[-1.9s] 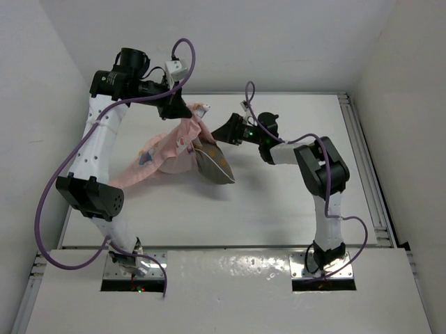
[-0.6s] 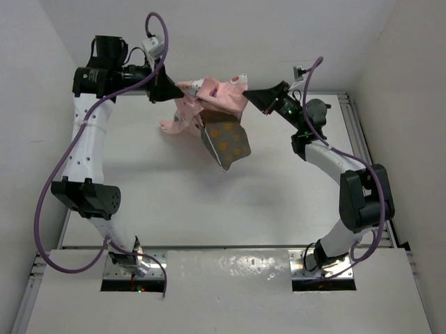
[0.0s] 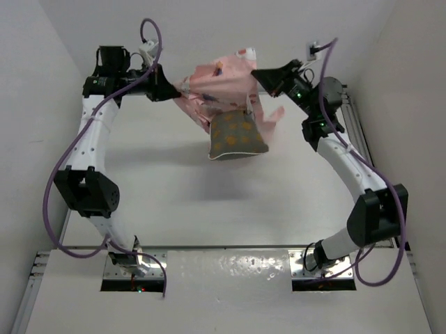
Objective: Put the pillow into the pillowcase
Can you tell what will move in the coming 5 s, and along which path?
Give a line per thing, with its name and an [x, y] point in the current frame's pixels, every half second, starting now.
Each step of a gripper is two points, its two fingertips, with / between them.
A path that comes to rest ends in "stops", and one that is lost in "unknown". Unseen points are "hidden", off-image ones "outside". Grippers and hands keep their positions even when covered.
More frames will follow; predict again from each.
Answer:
pink patterned pillowcase: [226, 94] [177, 109] [174, 128] [183, 129] [165, 128] [173, 122] [181, 117] [176, 106] [176, 120] [186, 117] [188, 121]
grey pillow with orange dots: [236, 127] [185, 132] [187, 136] [197, 130] [179, 138] [183, 137] [187, 136] [183, 126] [183, 141] [190, 143] [188, 146]
robot's left gripper: [179, 92]/[179, 93] [172, 77]/[173, 77] [169, 80]/[170, 81] [177, 82]/[178, 83] [178, 80]/[179, 81] [179, 79]/[180, 80] [177, 78]/[178, 79] [178, 79]/[178, 79] [175, 83]/[175, 85] [183, 89]/[184, 90] [185, 90]/[185, 91]
robot's right gripper: [254, 69]/[255, 69] [251, 66]/[251, 66] [219, 100]/[236, 79] [218, 139]/[231, 114] [208, 154]/[218, 131] [206, 158]/[217, 135] [193, 171]/[201, 143] [190, 156]/[196, 135] [184, 146]/[184, 145] [187, 140]/[203, 113] [188, 108]/[204, 82]

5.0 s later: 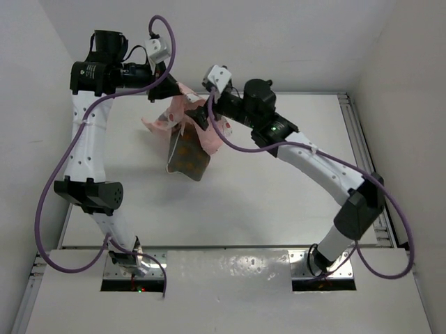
pink patterned pillowcase: [188, 121] [179, 130] [197, 126] [219, 137] [230, 143] [228, 141] [218, 137] [221, 140] [220, 139] [220, 139] [216, 140]
grey pillow with orange dots: [187, 146] [192, 152] [193, 151] [235, 161] [254, 165] [249, 163] [222, 157] [222, 156] [221, 156] [220, 155] [220, 150]
robot's left gripper: [185, 90]/[185, 91] [181, 87]/[182, 90] [148, 79]/[167, 88] [183, 116]/[184, 117] [200, 136]/[212, 146] [200, 137]/[201, 137] [188, 114]/[201, 125] [218, 144]/[221, 149] [215, 146]/[217, 149] [218, 147]/[218, 148] [222, 123]/[222, 124]
robot's right gripper: [185, 110]/[201, 84] [180, 125]/[180, 124] [206, 116]/[206, 116] [259, 149]/[262, 152] [275, 143]/[286, 153] [268, 155]/[268, 156] [255, 159]/[261, 164] [265, 149]/[271, 152] [241, 166]/[253, 171] [233, 167]/[234, 168] [236, 113]/[237, 114]

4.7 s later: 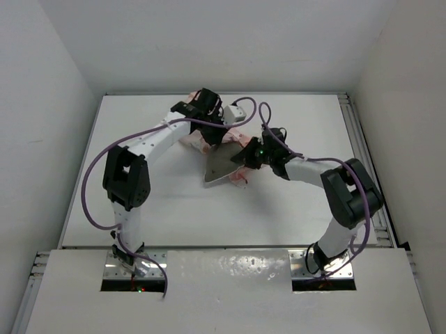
pink patterned pillowcase: [217, 136] [215, 143] [212, 149] [225, 154] [226, 149] [218, 133] [223, 123] [220, 124] [229, 124] [256, 143] [263, 169]
grey pillow with orange dots: [220, 152] [221, 148] [221, 145] [235, 145] [233, 143] [221, 137] [223, 127] [222, 126] [227, 125] [246, 137] [258, 164]
robot's left gripper: [220, 142]/[221, 143] [227, 114]/[227, 115] [240, 117]/[241, 118] [241, 108]/[242, 109] [237, 103]/[238, 104] [225, 90]/[225, 91] [220, 78]/[221, 79] [220, 76]/[221, 76] [217, 79]/[218, 79] [209, 92]/[214, 100] [221, 107]/[225, 126]
robot's right gripper: [233, 158]/[235, 159] [236, 102]/[238, 103] [237, 116]/[239, 117] [232, 113]/[256, 116] [272, 131]/[286, 139] [280, 139]/[283, 140] [235, 164]/[252, 159] [228, 141]/[241, 144] [241, 129]/[241, 129] [238, 104]/[238, 104] [236, 117]/[236, 117]

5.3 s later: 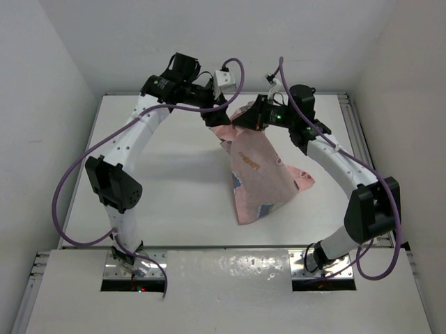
pink patterned pillowcase: [261, 170] [260, 170] [259, 169] [249, 137] [212, 97] [230, 156] [259, 145] [254, 155] stops
grey pillow with orange dots: [256, 166] [256, 166] [256, 167] [244, 139] [205, 103] [225, 168] [254, 147] [248, 163] [241, 157] stops
robot's left gripper: [229, 107]/[232, 123] [229, 112]/[230, 116] [226, 110]/[227, 111] [210, 74]/[211, 75] [165, 32]/[167, 33] [151, 34]/[156, 41] [222, 113]/[226, 136] [226, 113]/[226, 138] [229, 119]/[230, 132] [226, 128]/[226, 129] [227, 116]/[230, 129]
robot's right gripper: [233, 121]/[233, 121] [231, 124]/[231, 124] [239, 126]/[239, 126] [250, 100]/[250, 100] [209, 76]/[210, 76] [224, 110]/[224, 110] [230, 127]/[230, 127] [232, 125]/[232, 125] [233, 124]/[233, 124] [234, 125]/[235, 125] [239, 127]/[239, 127]

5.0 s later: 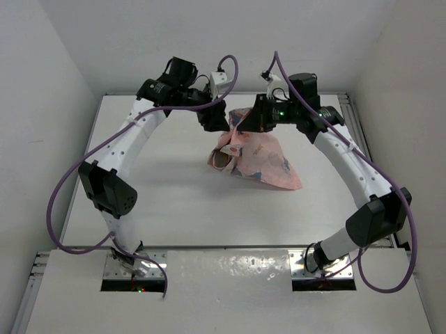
pink patterned pillowcase: [253, 157] [253, 155] [253, 154] [251, 151] [249, 149] [248, 141] [246, 110] [233, 99] [213, 115] [206, 117] [202, 116]
grey pillow with orange dots: [242, 159] [242, 159] [242, 159] [241, 157] [241, 157] [241, 148] [239, 118] [229, 115] [211, 134] [204, 136] [199, 134]
robot's left gripper: [227, 116]/[230, 129] [228, 113]/[228, 138] [225, 109]/[230, 127] [227, 112]/[227, 113] [226, 99]/[227, 100] [227, 98]/[227, 99] [203, 65]/[204, 66] [172, 13]/[174, 14] [189, 44]/[190, 45] [184, 41]/[185, 43] [182, 41]/[184, 42]
robot's right gripper: [239, 127]/[239, 127] [240, 126]/[241, 126] [236, 127]/[237, 127] [234, 122]/[245, 121] [231, 142]/[253, 137] [234, 151]/[246, 150] [269, 109]/[270, 109] [270, 69]/[270, 68] [243, 134]/[245, 133] [236, 137]/[240, 136] [230, 138]/[235, 136]

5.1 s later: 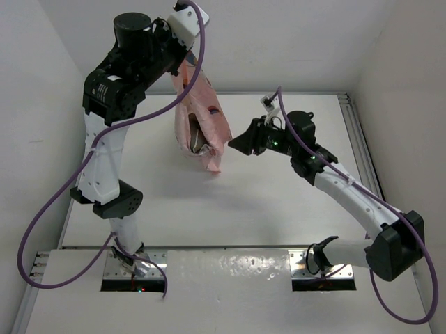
pink patterned pillowcase: [201, 116] [203, 117] [205, 117] [204, 116] [214, 105] [240, 106] [224, 105] [232, 65] [237, 85] [239, 138] [238, 152]
grey pillow with orange dots: [199, 134] [201, 134] [201, 134] [201, 134] [205, 125] [236, 126] [218, 125] [223, 80] [232, 86] [243, 122] [245, 129]
robot's left gripper: [182, 41]/[184, 43] [184, 42]/[186, 43] [186, 43]/[187, 44] [185, 43]/[187, 44] [175, 42]/[176, 43] [178, 42]/[179, 43] [185, 54]/[186, 56] [194, 18]/[195, 19] [191, 114]/[191, 116] [170, 198]/[170, 200] [189, 171]/[197, 183]
robot's right gripper: [229, 142]/[234, 140] [226, 139]/[234, 136] [227, 133]/[240, 128] [228, 128]/[229, 128] [277, 68]/[278, 68] [290, 67]/[290, 67] [285, 52]/[285, 52] [291, 12]/[291, 12] [263, 125]/[264, 125] [256, 201]/[256, 201] [260, 193]/[279, 187]

